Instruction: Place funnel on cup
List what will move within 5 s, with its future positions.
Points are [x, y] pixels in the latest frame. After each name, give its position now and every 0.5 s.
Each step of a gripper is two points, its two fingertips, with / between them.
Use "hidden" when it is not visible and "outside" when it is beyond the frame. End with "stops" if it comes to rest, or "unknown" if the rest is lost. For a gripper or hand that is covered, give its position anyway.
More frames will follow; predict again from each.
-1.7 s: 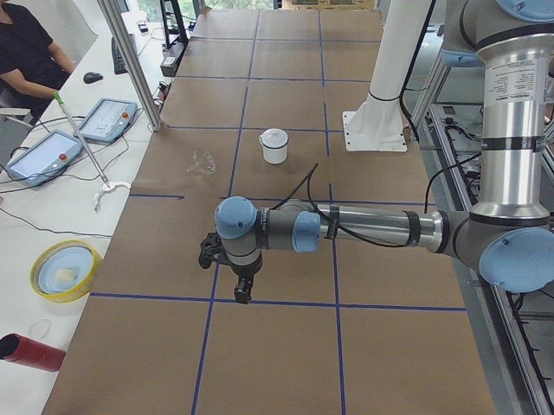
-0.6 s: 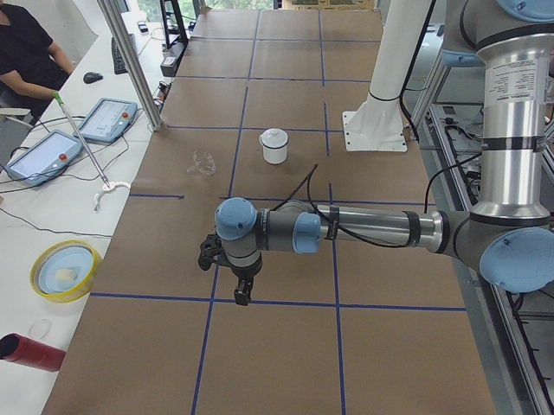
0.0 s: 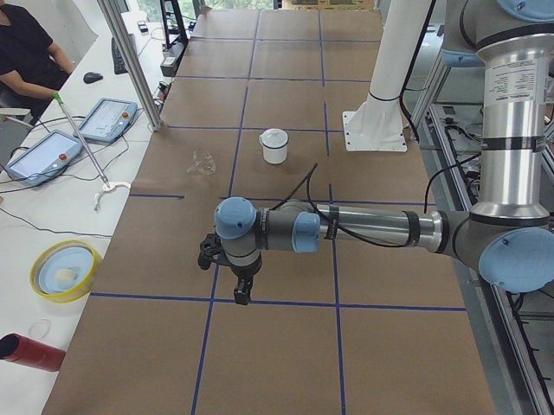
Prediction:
robot's left gripper: [246, 298]/[255, 268] [231, 265]/[237, 236] [233, 193]/[238, 169] [246, 151]/[250, 132] [253, 135]/[257, 118] [268, 133]/[270, 118] [271, 139]/[272, 125] [273, 139]/[275, 127] [273, 138]/[274, 129] stops

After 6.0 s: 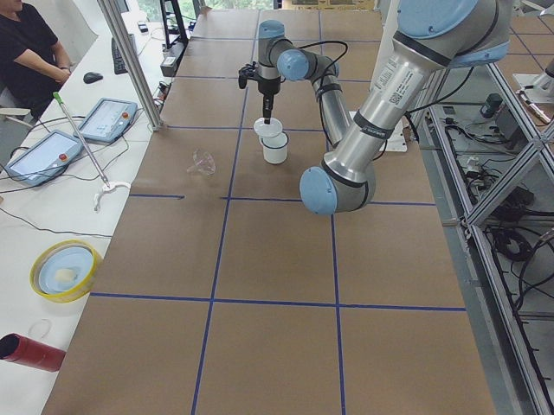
white round lid: [267, 127] [267, 145] [267, 164] [267, 177] [266, 184] stops
robot's left gripper: [267, 125]/[268, 120] [268, 144]/[269, 138] [267, 164]/[268, 158] [266, 177]/[267, 171] [265, 182]/[267, 176] [264, 182]/[267, 168] [259, 163]/[261, 147] [247, 156]/[241, 138] [226, 160]/[215, 143] [214, 157]/[200, 140] [208, 161]/[195, 144]

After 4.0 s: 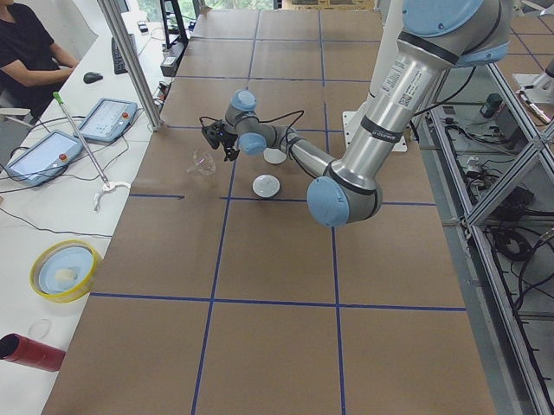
clear glass funnel: [203, 163] [203, 163] [203, 163] [203, 163] [203, 162] [203, 157] [205, 143] [219, 134] [233, 126] [246, 123] [256, 119]
robot's left gripper: [225, 160]/[213, 143] [213, 157]/[199, 140] [208, 161]/[195, 145] [205, 159]/[197, 149] [201, 153]/[199, 151] [200, 145]/[199, 144] [200, 131]/[200, 130] [213, 119]/[213, 118] [230, 112]/[230, 111] [246, 113]/[246, 112] [263, 108]/[263, 107]

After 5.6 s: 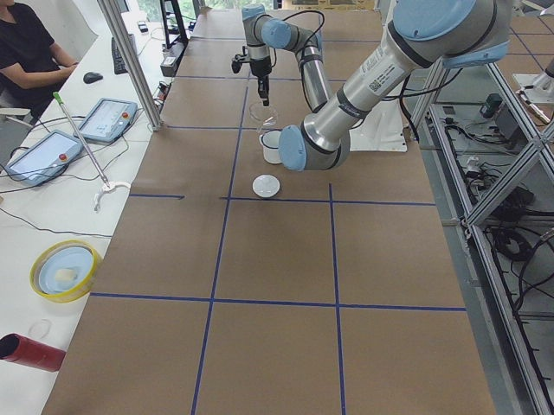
clear glass funnel: [263, 116] [268, 119] [273, 122] [274, 128] [275, 134] stops
robot's left gripper: [267, 107]/[267, 106] [268, 109]/[268, 109] [277, 112]/[277, 112] [281, 119]/[282, 118] [283, 122]/[283, 121] [281, 122]/[284, 116] [282, 115]/[288, 104] [271, 107]/[276, 94] [231, 127]/[239, 112] [202, 177]/[215, 159] [208, 244]/[222, 220]

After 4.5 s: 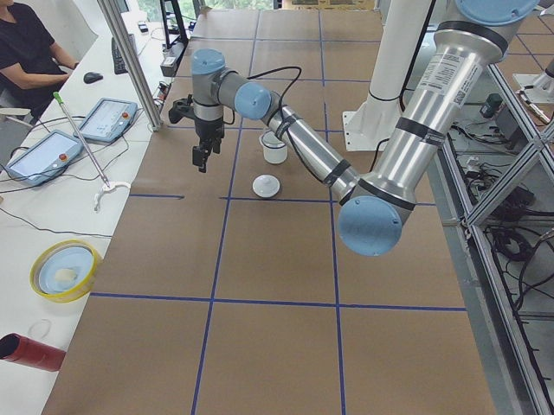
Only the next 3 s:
robot's left gripper: [203, 173]/[216, 155] [206, 240]/[220, 216] [231, 297]/[241, 267] [235, 305]/[242, 275] [234, 304]/[241, 274] stops

